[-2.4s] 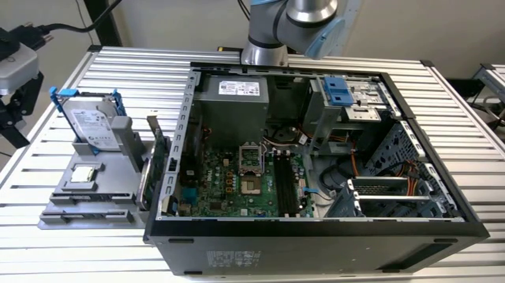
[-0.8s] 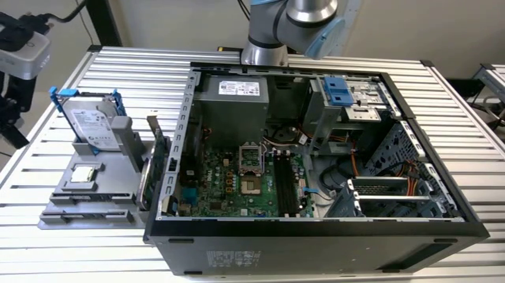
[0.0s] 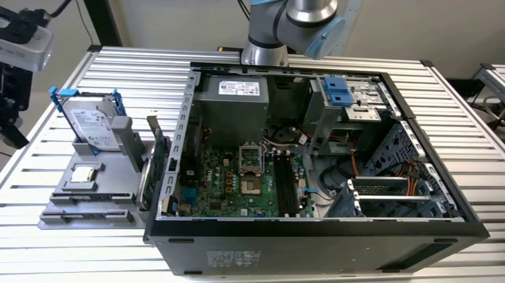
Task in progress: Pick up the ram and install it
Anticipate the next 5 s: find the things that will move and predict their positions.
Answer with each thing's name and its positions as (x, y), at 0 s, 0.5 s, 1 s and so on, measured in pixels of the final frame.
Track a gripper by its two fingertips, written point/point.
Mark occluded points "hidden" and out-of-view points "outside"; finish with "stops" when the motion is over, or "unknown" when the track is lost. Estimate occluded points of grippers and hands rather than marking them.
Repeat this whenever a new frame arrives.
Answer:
gripper: (19, 144)/(19, 144) (20, 144)/(20, 144) (22, 144)/(22, 144) (23, 145)/(23, 145) (23, 145)/(23, 145) (23, 145)/(23, 145) (23, 145)/(23, 145) (23, 145)/(23, 145) (28, 115)/(4, 167) stops

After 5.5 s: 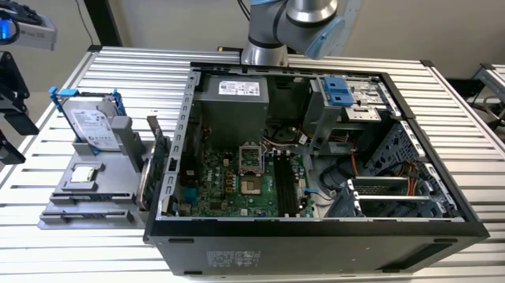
gripper: (30, 117)/(6, 170) (36, 122)/(8, 173) (39, 126)/(12, 177) (43, 129)/(16, 180) (48, 133)/(20, 184) (51, 135)/(25, 186) (54, 137)/(28, 188) (56, 140)/(32, 190) (58, 143)/(34, 193) (61, 146)/(37, 195) (62, 148)/(39, 197)

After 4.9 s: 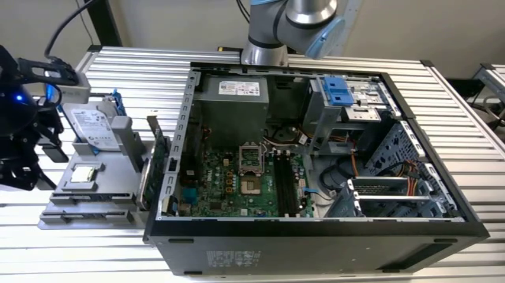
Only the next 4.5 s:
gripper: (62, 147)/(39, 197) (63, 150)/(40, 199) (65, 153)/(43, 202) (67, 155)/(45, 204) (69, 158)/(48, 206) (71, 161)/(51, 209) (72, 166)/(52, 215) (74, 171)/(54, 220) (75, 175)/(55, 224) (76, 179)/(57, 228)

